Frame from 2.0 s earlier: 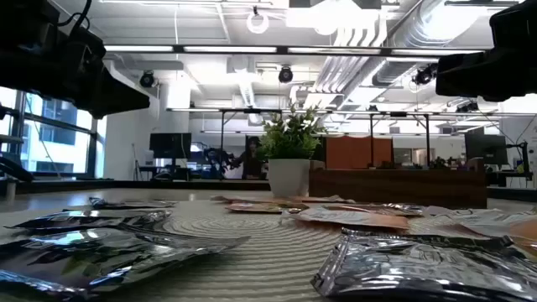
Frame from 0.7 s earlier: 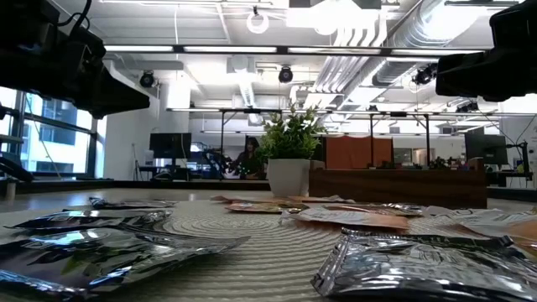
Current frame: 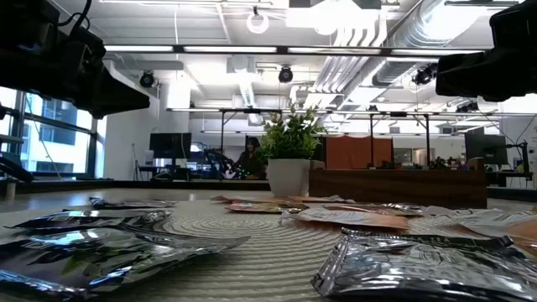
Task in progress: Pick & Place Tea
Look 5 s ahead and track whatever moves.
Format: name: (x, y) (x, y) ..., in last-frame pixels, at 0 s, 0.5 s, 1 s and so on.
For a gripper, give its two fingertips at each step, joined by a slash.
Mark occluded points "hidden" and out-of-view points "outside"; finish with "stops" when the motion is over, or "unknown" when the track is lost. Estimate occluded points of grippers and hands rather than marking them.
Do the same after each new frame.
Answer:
robot's left gripper: (149, 104)/(149, 100) (149, 104)/(149, 100) (149, 104)/(149, 100) (149, 104)/(149, 100) (149, 104)/(149, 100) (152, 94)/(151, 88) (153, 81)/(152, 75) (161, 77)/(161, 69) (170, 68)/(174, 59) (169, 74)/(173, 65) (169, 77)/(173, 69)
robot's right gripper: (440, 79)/(439, 79) (440, 79)/(439, 79) (440, 79)/(439, 79) (426, 83)/(425, 83) (421, 85)/(420, 85) (427, 50)/(426, 50) (414, 37)/(412, 40) (365, 72)/(363, 82) (325, 155)/(327, 155) (328, 202)/(329, 197) (339, 208)/(338, 207)

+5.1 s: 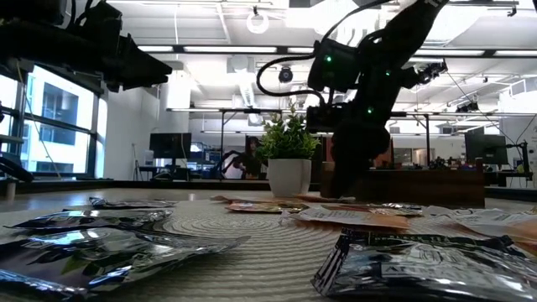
white and orange tea packet: (328, 200) (355, 173) (397, 148) (401, 164) (399, 172) stops
white and orange tea packet: (250, 200) (250, 200) (250, 200) (250, 200) (250, 200) (250, 200) (250, 200) (248, 198) (246, 196) (243, 195) (256, 185)
white and orange tea packet: (502, 224) (502, 224) (502, 224) (502, 224) (502, 224) (502, 224) (502, 224) (497, 223) (492, 222) stops
white and orange tea packet: (351, 217) (351, 217) (351, 217) (351, 217) (351, 217) (351, 217) (351, 217) (345, 217) (340, 216) stops
robot's left gripper: (169, 77)/(173, 69) (169, 76)/(173, 69) (169, 77)/(173, 70) (169, 77)/(173, 70) (169, 77)/(173, 70) (172, 124)/(177, 105) (213, 168)/(222, 149) (216, 188)/(224, 181) (216, 189)/(223, 183) (228, 191)/(234, 186) (238, 177)/(238, 177)
robot's right gripper: (339, 208)/(338, 207) (361, 152)/(361, 152) (388, 133)/(387, 132) (391, 150)/(390, 150) (380, 139)/(368, 133) (278, 111)/(274, 110) (268, 167)/(268, 167) (267, 215)/(266, 215) (268, 217)/(268, 217) (264, 213)/(264, 213) (265, 168)/(264, 167)

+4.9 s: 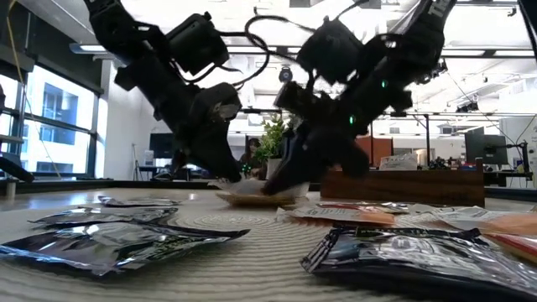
white and orange tea packet: (253, 189) (265, 169) (263, 168) (272, 167) (287, 166) (378, 136) (384, 148) (389, 148) (399, 116) (388, 154) (396, 160)
robot's left gripper: (237, 180)/(238, 179) (263, 144)/(263, 144) (261, 143)/(261, 143) (263, 141)/(263, 141) (256, 134)/(257, 133) (236, 118)/(239, 120) (232, 116)/(235, 119) (229, 118)/(231, 121) (228, 117)/(231, 120) (231, 106)/(234, 108) (227, 105)/(231, 108)
robot's right gripper: (263, 186)/(262, 186) (267, 145)/(269, 148) (267, 143)/(268, 146) (266, 144)/(266, 144) (279, 146)/(279, 146) (378, 120)/(378, 120) (383, 134)/(383, 134) (389, 132)/(389, 132) (401, 104)/(401, 104) (398, 144)/(398, 144) (397, 143)/(397, 143)

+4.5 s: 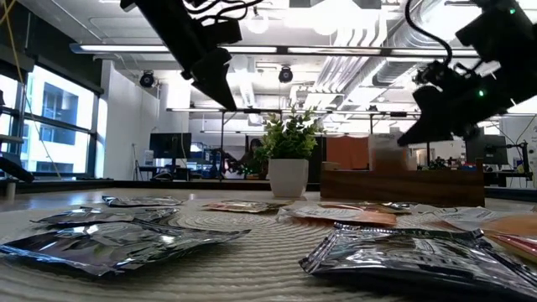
white and orange tea packet: (388, 154) (396, 160) (403, 165) (406, 171) (406, 176) (406, 177) (406, 177) (406, 177) hidden hidden (406, 177)
white and orange tea packet: (489, 221) (489, 221) (489, 221) (489, 221) (489, 221) (489, 221) (483, 219) (478, 218) (435, 185) (408, 164) (409, 166)
wooden tea box: (403, 187) (408, 187) (414, 187) stops
robot's left gripper: (231, 106)/(234, 108) (227, 105)/(231, 108) (227, 105)/(231, 108) (228, 103)/(232, 106) (225, 105)/(229, 108) (223, 107)/(227, 110) stops
robot's right gripper: (398, 144)/(398, 144) (397, 143)/(397, 143) (410, 148)/(410, 148) (411, 157)/(414, 158) (385, 120)/(390, 123) (395, 134)/(389, 145) (444, 222)/(426, 223) (445, 235)/(443, 235) (420, 150)/(419, 151) (399, 122)/(399, 122) (405, 145)/(405, 144)

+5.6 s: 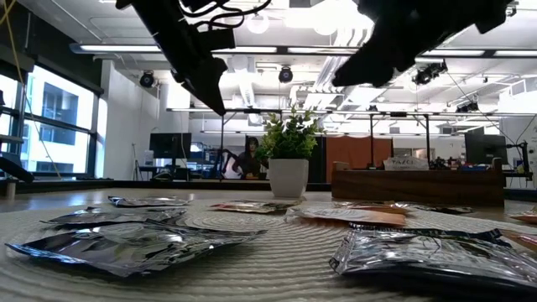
white and orange tea packet: (350, 216) (347, 216) (344, 216) (350, 206) (370, 178) (390, 151) (399, 162) (400, 161) (401, 166) stops
robot's left gripper: (219, 109)/(224, 112) (211, 114)/(213, 115) (204, 108)/(206, 107) (203, 109)/(206, 108) (203, 109)/(207, 107) (212, 104)/(218, 101) stops
robot's right gripper: (334, 76)/(331, 83) (309, 166)/(291, 171) (325, 207)/(304, 205) (328, 240)/(324, 239) (346, 110)/(346, 110) (392, 138)/(392, 138) (399, 148)/(399, 148) (400, 145)/(401, 145) (395, 152)/(401, 151) (383, 91)/(389, 92) (509, 77)/(491, 99)

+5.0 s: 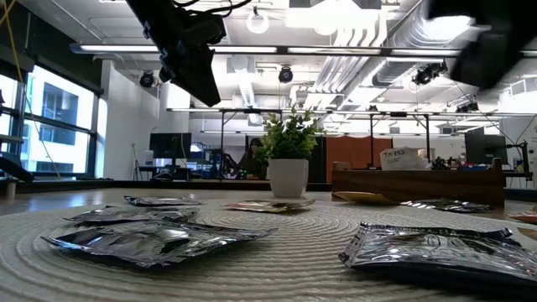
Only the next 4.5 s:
white and orange tea packet: hidden hidden hidden hidden hidden (443, 141) (402, 139) (407, 161) (407, 168) (406, 169)
robot's right gripper: (509, 77)/(491, 99) outside outside outside outside (429, 121)/(429, 121) (400, 126)/(400, 126) (407, 152)/(407, 152) (405, 150)/(406, 142) (402, 130)/(402, 127)

